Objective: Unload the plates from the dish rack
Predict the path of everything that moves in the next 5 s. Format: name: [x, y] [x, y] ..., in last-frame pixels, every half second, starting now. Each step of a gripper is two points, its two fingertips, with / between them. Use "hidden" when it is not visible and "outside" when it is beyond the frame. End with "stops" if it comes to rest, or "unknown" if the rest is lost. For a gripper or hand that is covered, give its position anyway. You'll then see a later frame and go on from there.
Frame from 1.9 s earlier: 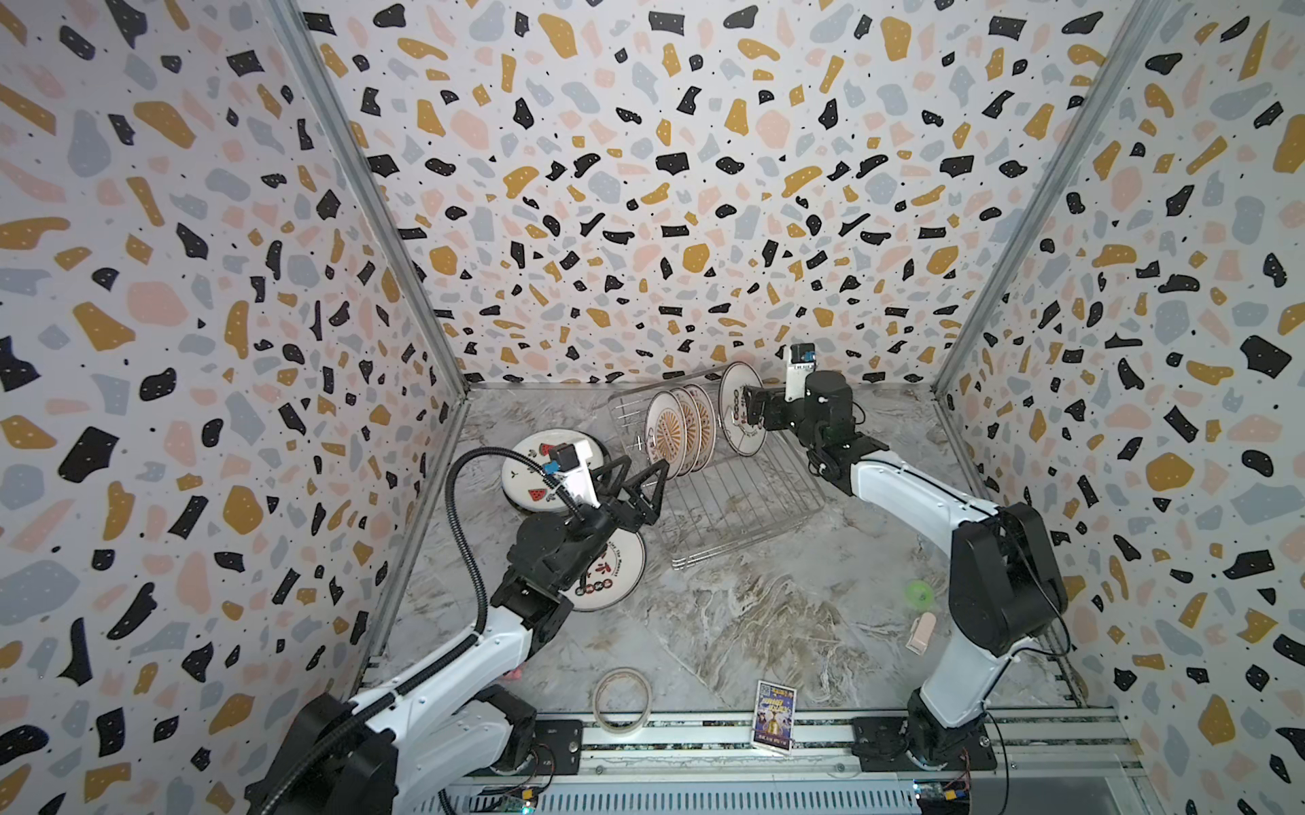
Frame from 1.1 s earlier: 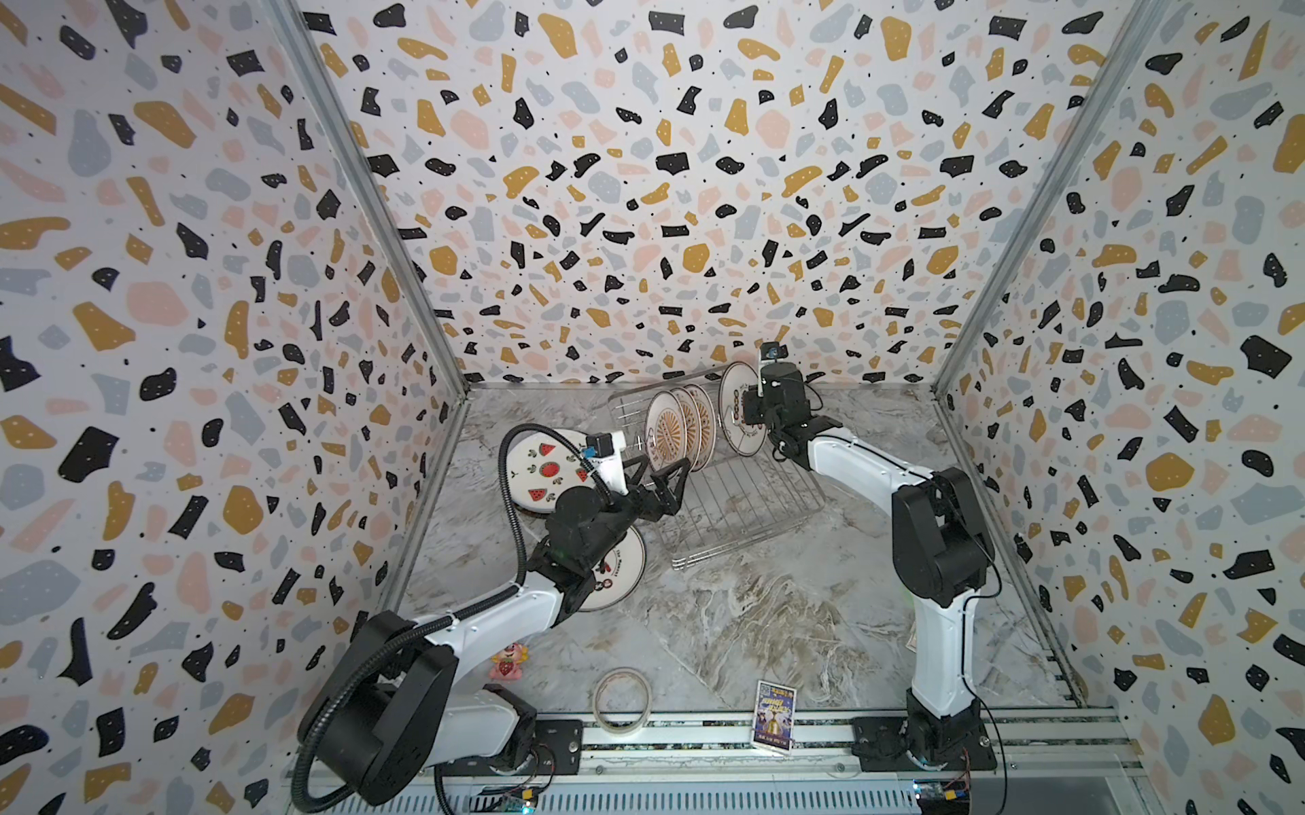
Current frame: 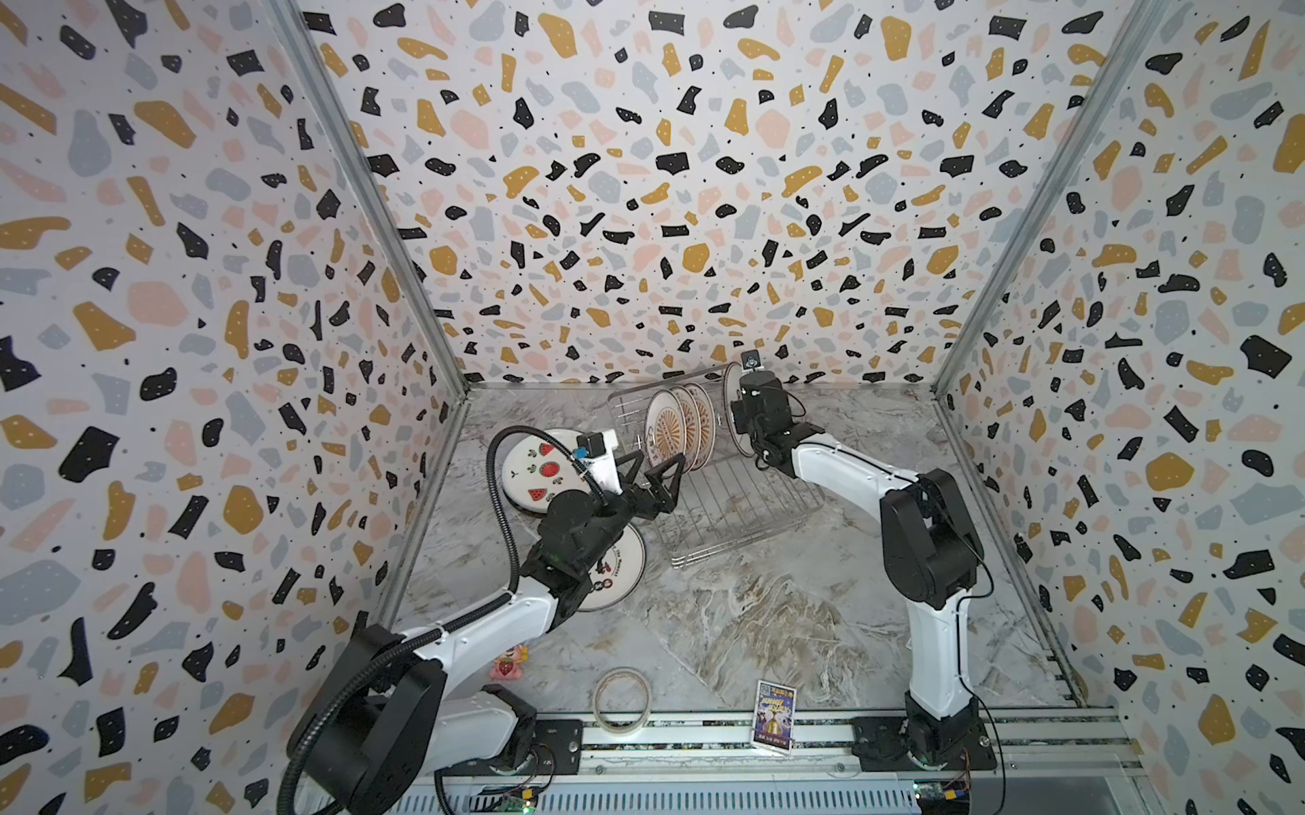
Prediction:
white plate with red characters: [740, 407] [742, 389] [752, 416] [739, 458] [728, 485] [722, 503] [720, 505] [720, 503] [710, 499] [681, 480] [633, 477]
robot's left gripper: [644, 452]/[683, 457] [639, 455]/[678, 460] [624, 468]/[663, 475] [632, 489]/[667, 505] [648, 499]/[678, 522] [666, 509]/[683, 526] [680, 520]/[681, 522] [680, 518]/[682, 520] [672, 517]/[673, 517] [649, 505]/[651, 505] [605, 501]/[607, 501]
robot's right gripper: [753, 394]/[758, 393] [763, 380]/[768, 379] [776, 404]/[782, 403] [771, 441]/[776, 439] [757, 467]/[760, 464] [754, 479]/[755, 475] [750, 481]/[751, 477] [746, 482]/[750, 473] [743, 469]/[760, 453] [745, 466]/[778, 444] [714, 481]/[750, 453]

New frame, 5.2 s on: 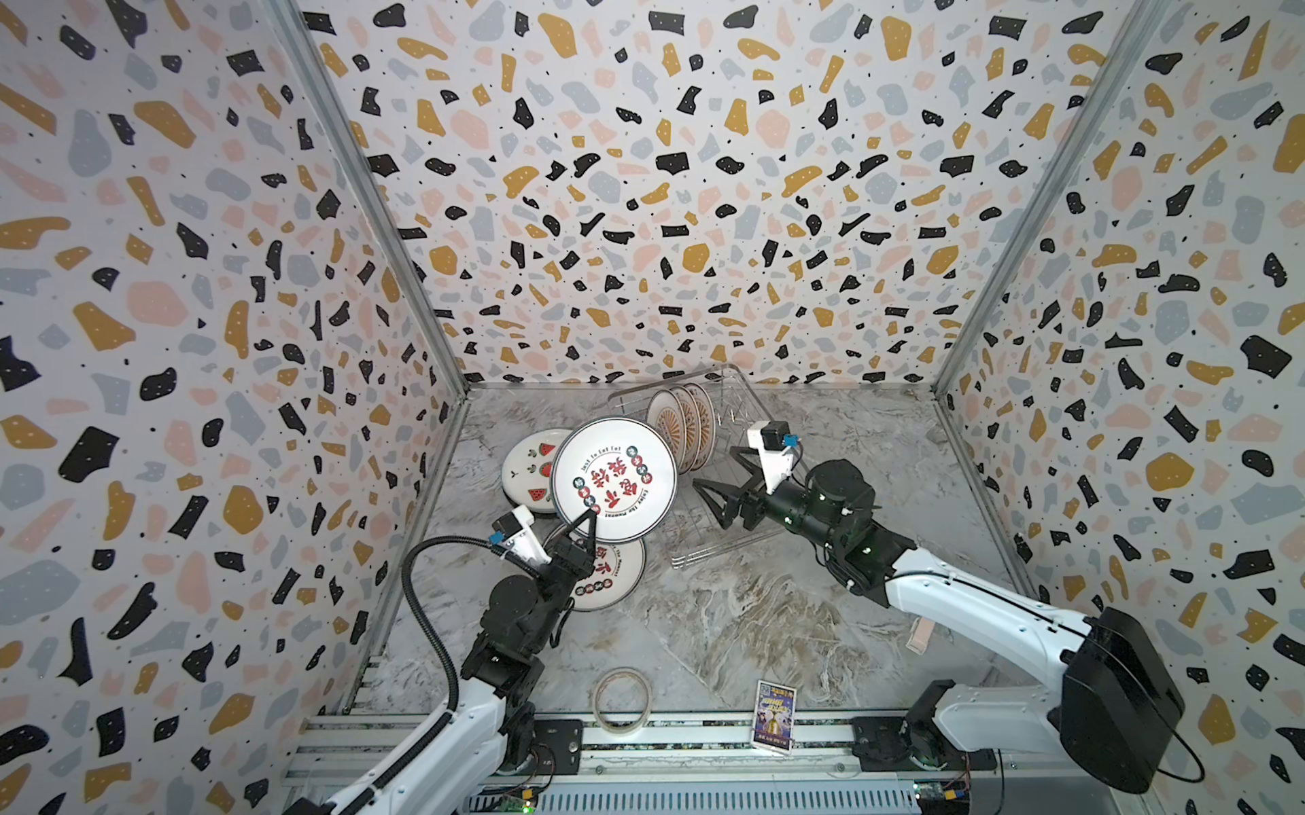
white plate with red characters: [614, 479] [592, 497] [575, 516] [578, 538] [583, 550] [583, 554] [583, 558] [585, 558] [590, 558] stops
robot's left gripper: [591, 513]/[593, 512] [564, 530]/[565, 528] [561, 555]/[562, 554] [561, 571]/[562, 569] [567, 583]/[568, 581] [567, 583]/[570, 577] [560, 587]/[567, 571] [547, 590]/[560, 564] [536, 595]/[555, 560] [515, 576]/[541, 537] [555, 522]/[585, 510]
robot's right gripper: [693, 483]/[729, 452] [655, 503]/[691, 467] [630, 522]/[663, 481] [608, 541]/[641, 495] [606, 547]/[639, 501] [606, 548]/[640, 502] [606, 549]/[640, 502] [607, 547]/[641, 501] [608, 546]/[643, 500] [617, 530]/[655, 486] [663, 461]/[708, 435]

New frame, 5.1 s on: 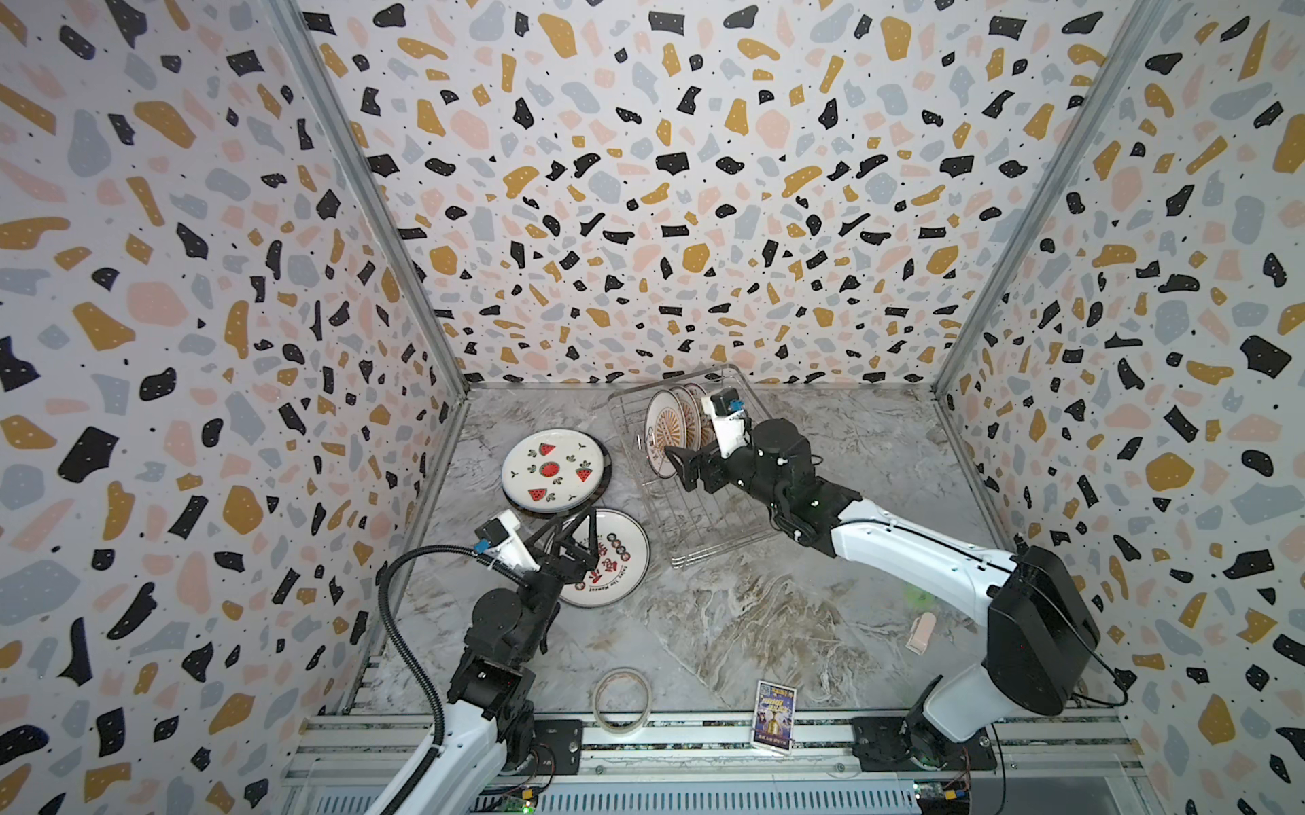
orange sunburst plate: [667, 434] [667, 434] [667, 434] [666, 434] [665, 433] [665, 430] [665, 429] [666, 424] [675, 422] [704, 436] [731, 459]
robot's left gripper: [561, 517]/[593, 509] [572, 497]/[609, 497] [588, 498]/[628, 504] [582, 499]/[623, 500] [579, 501]/[619, 497] [575, 501]/[614, 497] [569, 504]/[607, 498] [567, 504]/[606, 499] [565, 505]/[604, 501] [591, 511]/[629, 513] [621, 504]/[654, 520]
robot's right gripper: [666, 449]/[709, 425] [666, 417]/[689, 408] [669, 412]/[684, 407] [671, 414]/[686, 411] [664, 420]/[679, 417] [669, 424]/[678, 422] [668, 423]/[674, 422] [672, 416]/[678, 415] [688, 418]/[694, 416] [727, 429]/[733, 428] [750, 448]/[754, 447]

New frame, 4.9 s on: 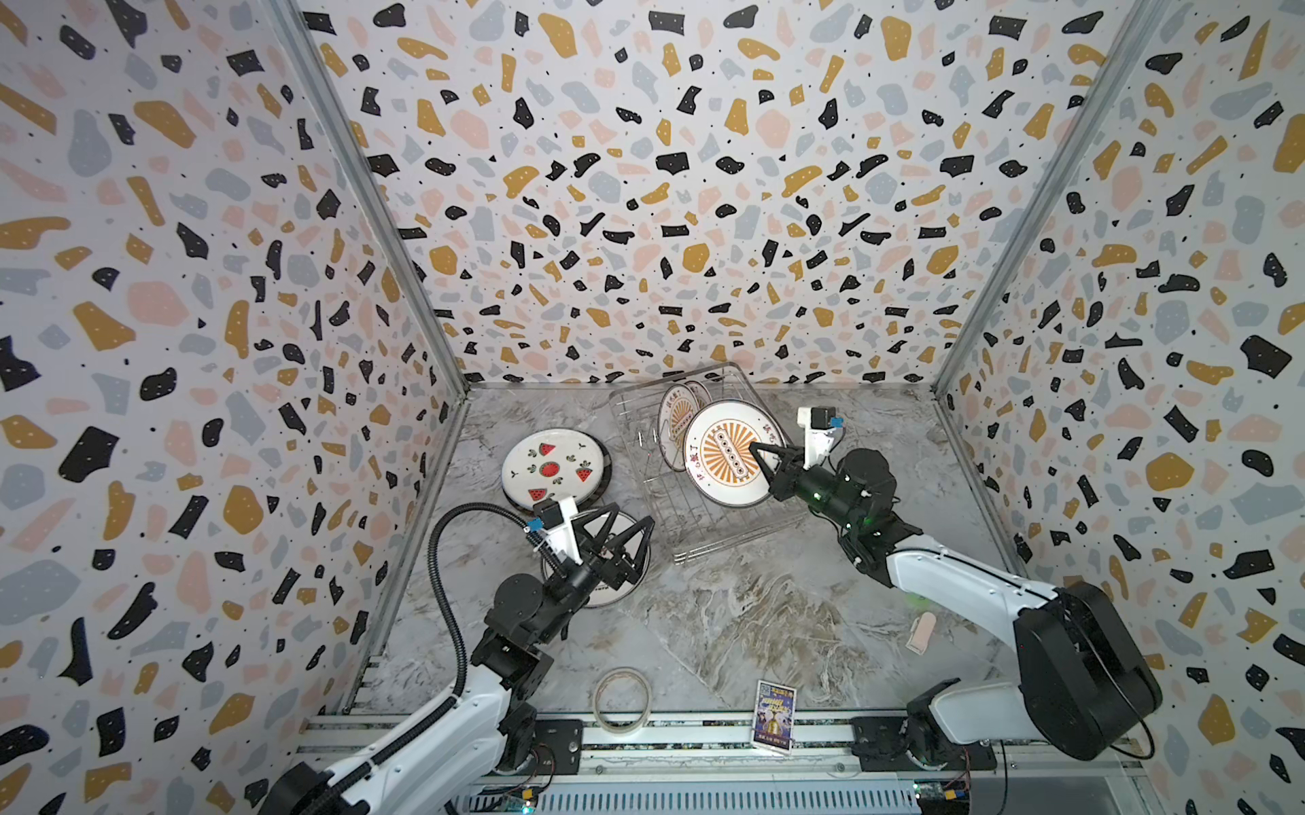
orange sunburst plate: [734, 452] [721, 488] [709, 515] [699, 518] [690, 517] [669, 515] [632, 502] [596, 511] [579, 528] [584, 550] [587, 558]
robot's left gripper: [617, 505]/[650, 519] [657, 513]/[683, 534] [670, 515]/[683, 525] [669, 520]/[670, 521] [661, 520]/[662, 520] [645, 520]/[646, 520] [603, 511]/[604, 510] [569, 526]/[570, 525] [556, 547]/[557, 545] [562, 574]/[563, 572] [563, 574]/[566, 567]
robot's right gripper: [750, 446]/[754, 445] [750, 478]/[752, 475] [728, 503]/[728, 500] [718, 505]/[719, 501] [709, 499]/[717, 489] [715, 490]/[737, 479] [704, 510]/[738, 485] [682, 530]/[710, 496] [650, 536]/[681, 501] [640, 536]/[672, 501] [629, 543]/[662, 506]

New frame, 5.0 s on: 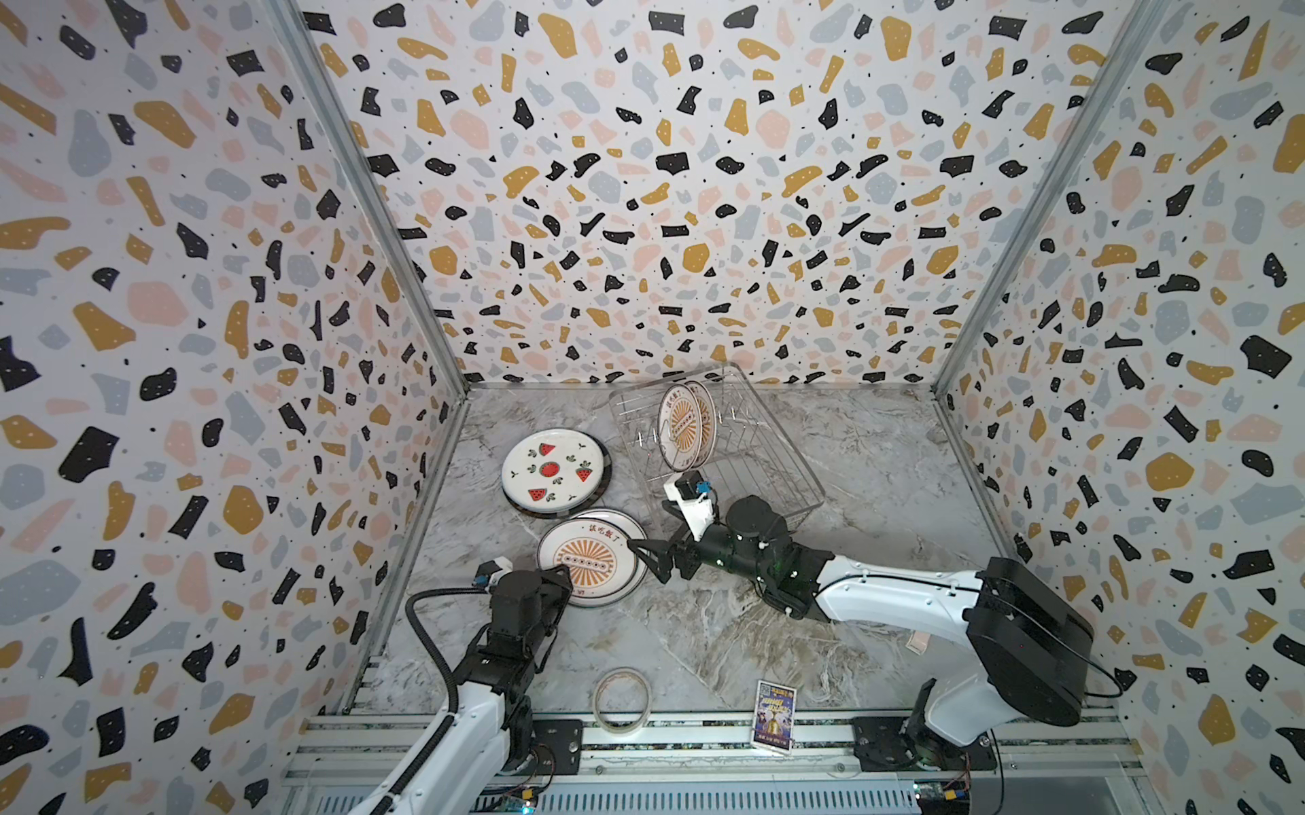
robot's left gripper: [563, 574]/[566, 567] [555, 574]/[561, 564] [548, 577]/[559, 559] [540, 576]/[555, 552] [540, 576]/[552, 561] [533, 563]/[561, 528] [595, 514]/[627, 505] [631, 475]/[666, 479] [621, 478]/[655, 479] [618, 487]/[651, 487] [599, 504]/[632, 504]
robot's right gripper: [629, 543]/[662, 506] [629, 543]/[665, 507] [630, 543]/[666, 507] [635, 545]/[671, 510] [635, 543]/[672, 508] [651, 537]/[689, 504] [716, 460]/[753, 448] [687, 436]/[716, 425] [684, 419]/[703, 413] [684, 425]/[699, 421] [686, 430]/[697, 428]

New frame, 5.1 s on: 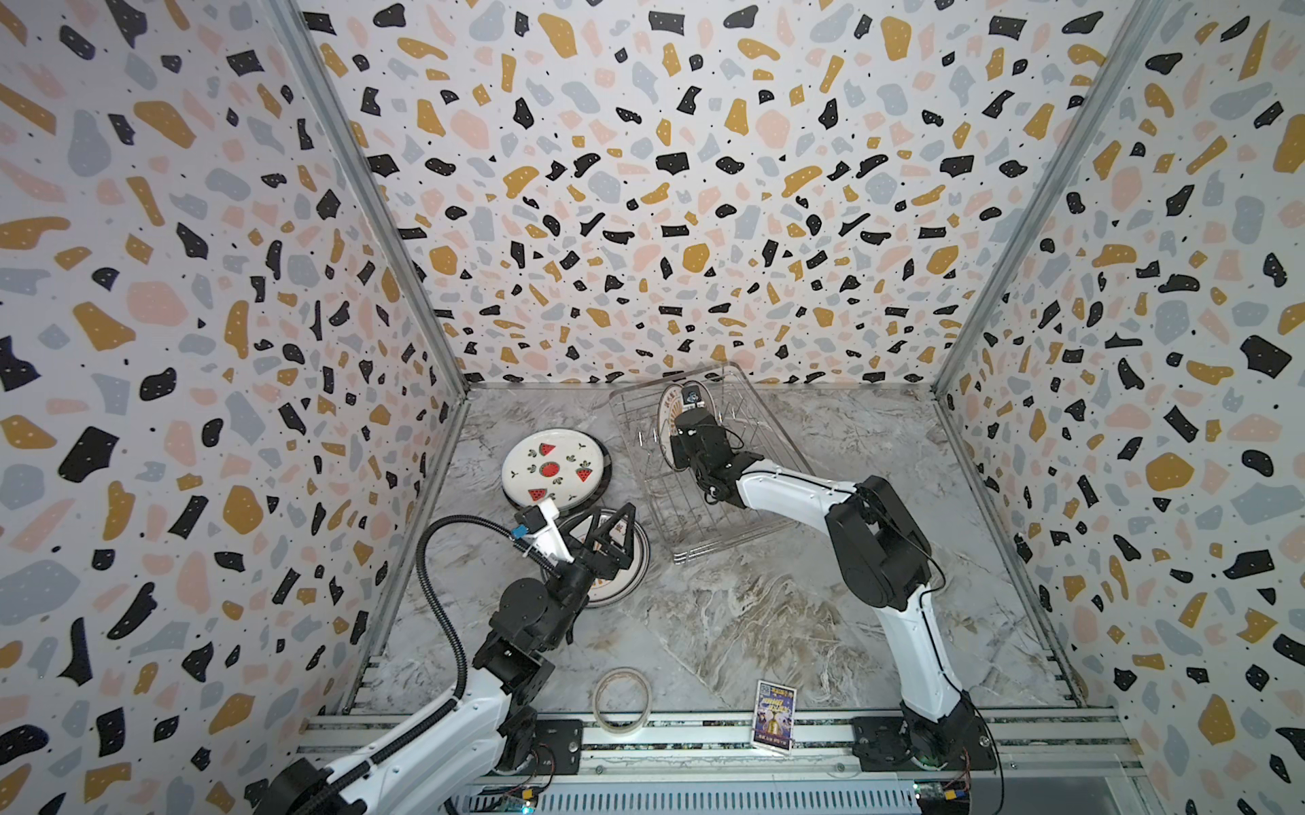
orange sunburst plate: [677, 428] [677, 428] [679, 426] [683, 412] [699, 450] [713, 504] [716, 550] [710, 559] [708, 558] [705, 552] [701, 546]
robot's left gripper: [598, 507]/[631, 506] [598, 519]/[631, 516] [592, 524]/[624, 520] [588, 523]/[620, 521] [590, 524]/[624, 527] [606, 521]/[634, 545] [648, 548]/[663, 568] [665, 559]/[673, 570] [675, 565]/[679, 569] [674, 563]/[676, 565] [665, 553]/[668, 555]
robot's right gripper: [686, 429]/[697, 427] [689, 430]/[695, 429] [690, 428]/[696, 427] [699, 419]/[705, 418] [721, 454]/[727, 452] [740, 508]/[745, 504] [739, 551]/[740, 546] [734, 554]/[735, 549] [728, 554]/[729, 550] [726, 546]/[730, 538] [722, 533]/[747, 518]

